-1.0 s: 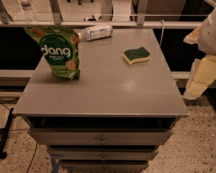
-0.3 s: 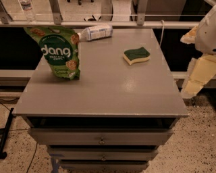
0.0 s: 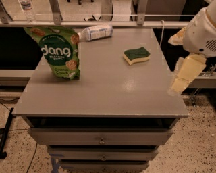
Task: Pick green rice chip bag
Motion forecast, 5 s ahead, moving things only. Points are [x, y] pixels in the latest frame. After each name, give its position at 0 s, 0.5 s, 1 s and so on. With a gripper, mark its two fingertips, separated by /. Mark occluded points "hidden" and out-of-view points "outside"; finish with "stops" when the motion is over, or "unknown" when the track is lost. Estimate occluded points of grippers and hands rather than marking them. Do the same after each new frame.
green rice chip bag: [57, 52] [57, 52] [57, 52] [57, 52] [57, 52] [57, 52] [57, 52] [57, 52] [59, 48] [61, 45] [64, 36]
robot gripper: [172, 93]/[169, 41] [145, 89]/[148, 43] [134, 85]/[139, 41] [127, 83]/[135, 41] [109, 75]/[120, 38] [89, 70]/[104, 35] [70, 69]/[86, 36] [64, 65]/[77, 38] [64, 58]/[69, 47] [67, 55]/[71, 45] [69, 47]/[73, 38]

